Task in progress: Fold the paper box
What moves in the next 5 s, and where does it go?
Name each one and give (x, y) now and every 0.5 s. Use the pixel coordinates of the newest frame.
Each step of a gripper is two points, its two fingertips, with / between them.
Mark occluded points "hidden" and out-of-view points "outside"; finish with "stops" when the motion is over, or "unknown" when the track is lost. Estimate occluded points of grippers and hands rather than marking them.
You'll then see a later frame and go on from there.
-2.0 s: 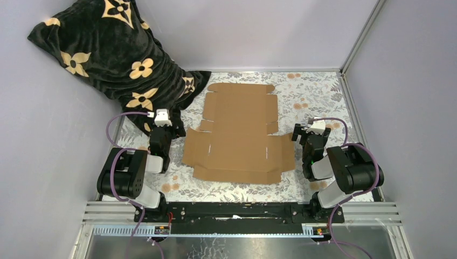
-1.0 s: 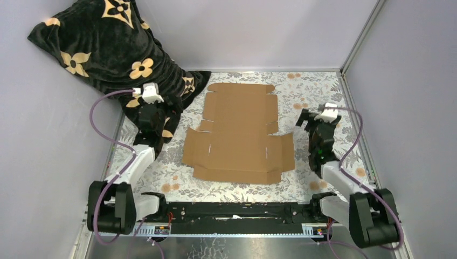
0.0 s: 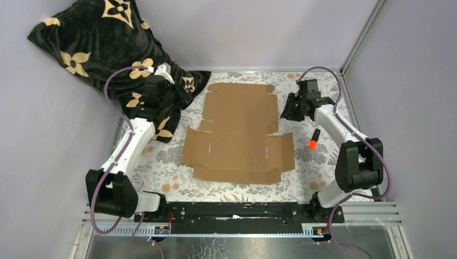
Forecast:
robot's left gripper: (189, 97)/(192, 96) (191, 106)/(191, 106) (194, 117)/(194, 117) (193, 125)/(193, 125) (196, 125)/(196, 125) (197, 123)/(197, 123) (198, 122)/(198, 122) (200, 122)/(200, 122) (201, 119)/(201, 119) (210, 116)/(210, 116) (217, 117)/(217, 117)
robot's right gripper: (281, 116)/(287, 118) (283, 123)/(284, 124) (283, 125)/(285, 126) (284, 127)/(285, 128) (284, 128)/(284, 129) (283, 126)/(284, 127) (281, 126)/(282, 126) (281, 126)/(281, 126) (277, 127)/(277, 127) (274, 125)/(274, 125) (270, 123)/(270, 123)

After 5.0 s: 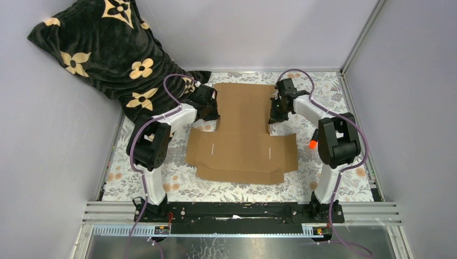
brown cardboard box blank: (242, 135) (242, 135) (242, 135) (242, 135) (242, 135) (242, 135) (242, 135) (242, 130) (242, 121) (241, 115) (240, 113)
robot's left gripper: (218, 117)/(218, 117) (217, 119)/(221, 118) (220, 120)/(224, 119) (221, 123)/(226, 122) (222, 123)/(224, 123) (222, 124)/(224, 124) (222, 124)/(224, 124) (222, 119)/(224, 119) (218, 111)/(220, 111) (217, 105)/(220, 104) (209, 94)/(213, 93)
robot's right gripper: (270, 123)/(270, 123) (265, 126)/(268, 126) (261, 125)/(265, 125) (262, 128)/(265, 128) (262, 128)/(265, 128) (262, 128)/(265, 128) (262, 129)/(266, 128) (262, 124)/(266, 124) (259, 113)/(263, 113) (258, 107)/(262, 107) (257, 103)/(265, 103)

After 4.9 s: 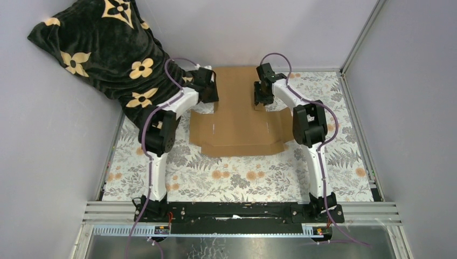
robot's left gripper: (211, 99)/(215, 99) (198, 98)/(205, 96) (195, 133)/(197, 133) (193, 148)/(195, 147) (198, 150)/(200, 149) (200, 149)/(202, 149) (206, 146)/(208, 146) (210, 145)/(212, 144) (215, 146)/(217, 146) (217, 149)/(220, 148) (219, 151)/(222, 150)
robot's right gripper: (257, 104)/(264, 104) (269, 104)/(280, 104) (284, 140)/(289, 140) (288, 145)/(293, 146) (287, 145)/(293, 146) (285, 146)/(291, 147) (284, 146)/(289, 147) (278, 144)/(284, 144) (272, 144)/(277, 144) (266, 148)/(272, 148) (263, 150)/(268, 150)

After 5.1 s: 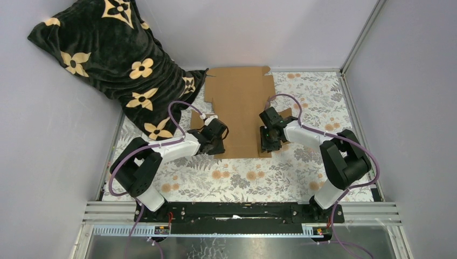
robot's left gripper: (219, 151)/(223, 151) (220, 151)/(225, 151) (220, 152)/(225, 151) (220, 153)/(225, 152) (217, 126)/(236, 125) (205, 151)/(222, 146) (204, 155)/(218, 148) (201, 151)/(213, 141) (191, 153)/(200, 140) (189, 155)/(198, 142) (187, 156)/(197, 143)
robot's right gripper: (262, 151)/(268, 151) (262, 152)/(268, 152) (261, 152)/(268, 152) (259, 152)/(268, 152) (252, 114)/(268, 112) (258, 138)/(278, 136) (249, 155)/(265, 149) (241, 158)/(254, 146) (235, 165)/(244, 152) (235, 155)/(245, 145) (237, 154)/(245, 145)

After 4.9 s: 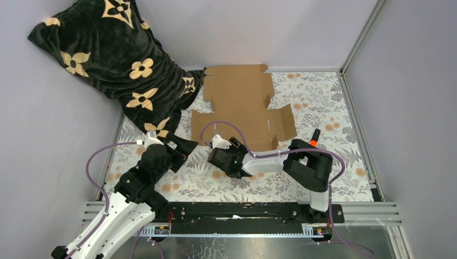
brown cardboard box blank: (241, 110) (241, 108) (241, 107) (243, 106) (240, 99) (245, 118) (246, 132) (245, 129) (245, 129) (237, 126) (236, 126)
robot's left gripper: (188, 156)/(198, 143) (185, 155)/(195, 142) (184, 155)/(194, 142) (182, 156)/(192, 143) (175, 154)/(186, 140) (173, 153)/(184, 140) (170, 152)/(183, 139) (177, 145)/(194, 134) (182, 122)/(199, 113) (168, 106)/(185, 96) (184, 105)/(199, 98)
robot's right gripper: (237, 154)/(246, 145) (238, 143)/(245, 136) (238, 142)/(243, 137) (236, 141)/(237, 139) (221, 109)/(223, 108) (215, 121)/(217, 121) (205, 107)/(207, 108) (215, 110)/(216, 112) (217, 107)/(218, 109) (215, 98)/(215, 99) (218, 104)/(218, 105)

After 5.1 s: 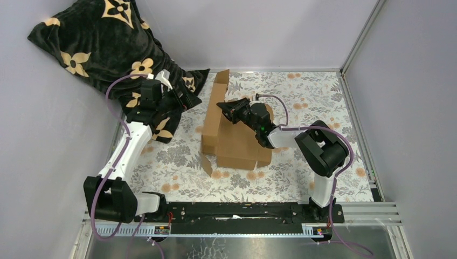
robot's left gripper: (186, 107)/(200, 100) (191, 110)/(205, 104) (194, 114)/(209, 109) (193, 114)/(208, 110) (192, 113)/(208, 109) (191, 111)/(207, 107) (192, 105)/(208, 102) (194, 103)/(210, 100) (195, 97)/(211, 95) stops
robot's right gripper: (218, 103)/(218, 105) (215, 104)/(215, 106) (212, 103)/(213, 109) (222, 102)/(225, 109) (246, 114)/(253, 119) (247, 133)/(254, 135) (248, 156)/(256, 157) (249, 166)/(256, 166) (240, 164)/(248, 164) (262, 102)/(269, 106) (264, 96)/(272, 100)

